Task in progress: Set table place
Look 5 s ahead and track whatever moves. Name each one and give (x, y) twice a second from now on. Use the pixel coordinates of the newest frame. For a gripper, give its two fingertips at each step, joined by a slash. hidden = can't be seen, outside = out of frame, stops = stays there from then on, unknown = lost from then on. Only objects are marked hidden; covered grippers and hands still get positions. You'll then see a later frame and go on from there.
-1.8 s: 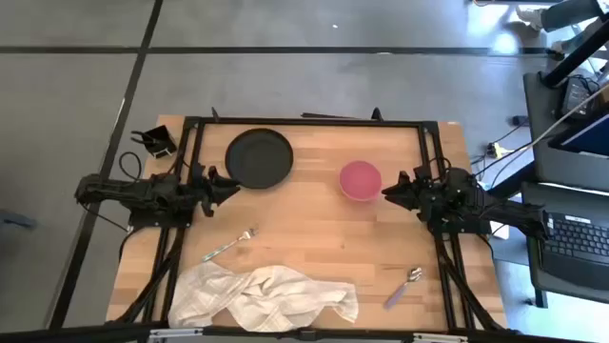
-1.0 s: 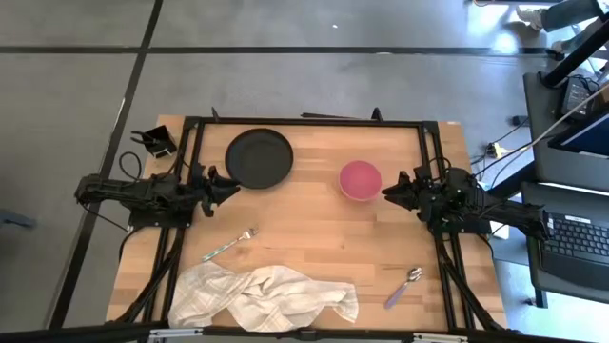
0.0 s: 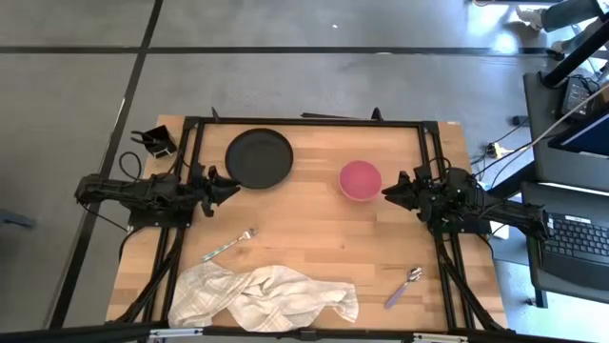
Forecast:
robot's left gripper: (240, 183)/(240, 188) (240, 183)/(240, 188) (240, 183)/(240, 188) (234, 167)/(235, 171) (222, 163)/(221, 169) (257, 163)/(259, 173) (280, 157)/(286, 165) (282, 153)/(288, 159) (285, 167)/(291, 173) (285, 169)/(291, 173) (285, 172)/(291, 177)
robot's right gripper: (385, 198)/(382, 193) (387, 194)/(383, 191) (387, 173)/(385, 172) (392, 160)/(390, 160) (420, 140)/(414, 139) (429, 135)/(422, 131) (394, 148)/(390, 140) (351, 168)/(347, 158) stops

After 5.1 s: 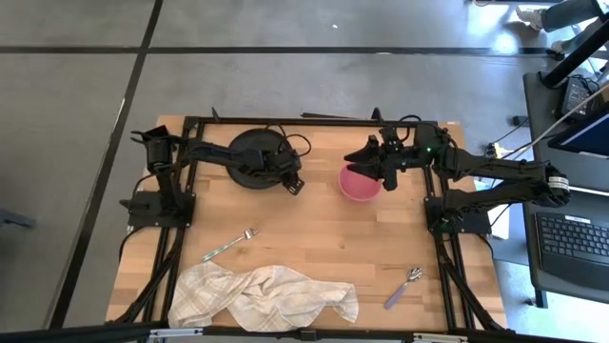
black plate: (259, 158) (263, 157) (272, 165) (289, 187) (299, 208) (304, 209) stops
robot's left gripper: (286, 174)/(292, 178) (289, 176)/(290, 177) (291, 188)/(291, 188) (296, 215)/(296, 216) (304, 241)/(304, 241) (308, 246)/(308, 246) (312, 243)/(312, 246) (318, 241)/(320, 249) (325, 235)/(326, 242) (315, 223)/(317, 231) (316, 217)/(319, 225)
robot's right gripper: (347, 167)/(345, 159) (347, 167)/(345, 159) (347, 167)/(345, 159) (347, 168)/(344, 159) (347, 168)/(344, 160) (347, 170)/(344, 162) (347, 173)/(345, 165) (347, 173)/(345, 165) (348, 179)/(345, 170) (363, 203)/(363, 194) (368, 201)/(366, 189)

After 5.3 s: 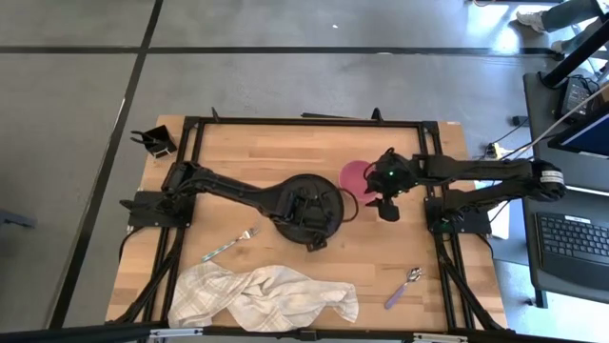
pink bowl: (361, 181) (361, 181) (363, 179) (365, 166) (357, 151) (338, 177) (318, 209) (310, 198) (308, 201) (306, 205) (305, 208)
robot's left gripper: (317, 214)/(319, 222) (317, 213)/(320, 220) (317, 214)/(320, 220) (317, 214)/(318, 218) (302, 189)/(305, 196) (280, 151)/(285, 158) (278, 149)/(283, 154) (277, 144)/(282, 149) (274, 145)/(278, 151) stops
robot's right gripper: (365, 206)/(364, 194) (363, 207)/(363, 196) (362, 201)/(362, 200) (359, 184)/(359, 184) (352, 170)/(352, 170) (333, 205)/(333, 205) (331, 232)/(331, 232) (321, 223)/(321, 223) (318, 222)/(318, 222) (313, 231)/(313, 231) (312, 232)/(312, 231)

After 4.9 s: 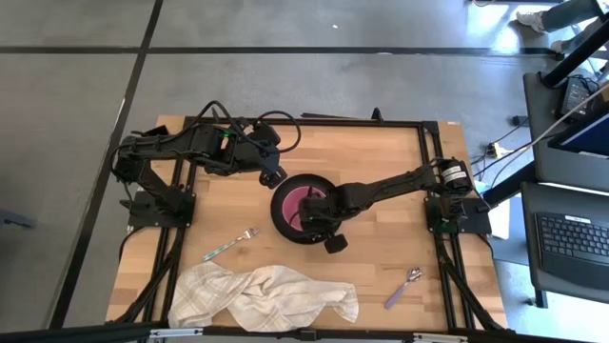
robot's left gripper: (272, 144)/(276, 150) (271, 144)/(276, 150) (271, 144)/(276, 150) (271, 144)/(276, 150) (271, 144)/(276, 150) (271, 144)/(276, 150) (259, 159)/(263, 164) (251, 192)/(255, 196) (236, 231)/(241, 235) (234, 244)/(239, 248) (230, 251)/(234, 254)
robot's right gripper: (313, 232)/(313, 232) (312, 230)/(312, 230) (312, 230)/(312, 229) (312, 230)/(310, 225) (316, 234)/(313, 225) (318, 229)/(315, 219) (329, 220)/(328, 209) (337, 224)/(335, 212) (333, 215)/(332, 203) stops

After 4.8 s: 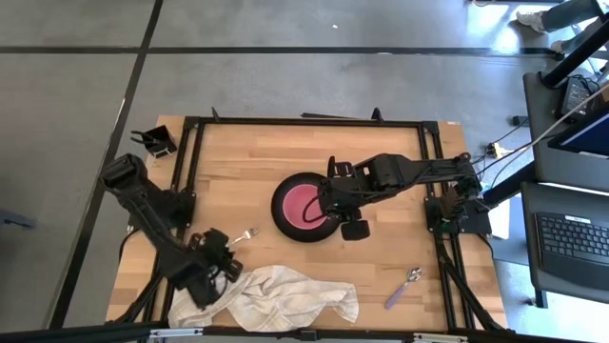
fork with teal patterned handle: (229, 245) (229, 244) (229, 244) (229, 244) (229, 244) (231, 245) (232, 244) (232, 242) (232, 241) (232, 239) (239, 236)
robot's left gripper: (230, 249)/(235, 252) (232, 247)/(236, 250) (229, 242)/(232, 246) (226, 246)/(229, 251) (227, 241)/(230, 246) (231, 240)/(233, 244) (232, 240)/(234, 244) (233, 238)/(235, 243) (235, 239)/(238, 244) (238, 237)/(239, 238) (246, 234)/(247, 234)
robot's right gripper: (335, 214)/(333, 202) (335, 214)/(333, 202) (329, 214)/(327, 201) (318, 214)/(317, 202) (309, 214)/(309, 202) stops

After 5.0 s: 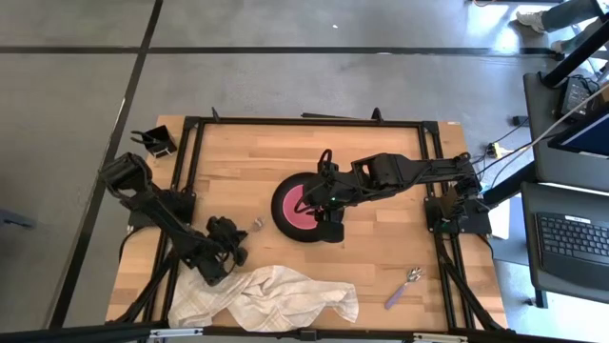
fork with teal patterned handle: (239, 236) (248, 214) (258, 200) (265, 200) stops
robot's left gripper: (246, 234)/(247, 234) (251, 210)/(252, 210) (258, 189)/(258, 189) (262, 193)/(263, 193) (264, 198)/(266, 198) (262, 194)/(268, 194) (266, 184)/(272, 185) (264, 170)/(268, 171) (253, 157)/(256, 158) (255, 161)/(256, 162) (247, 164)/(249, 166)
robot's right gripper: (307, 215)/(307, 202) (307, 211)/(307, 198) (307, 208)/(307, 196) (317, 209)/(316, 197) (317, 209)/(316, 197) (317, 209)/(316, 197) (317, 209)/(316, 197) (317, 210)/(316, 198) (297, 217)/(297, 205) (348, 235)/(352, 224) (380, 267)/(383, 256)

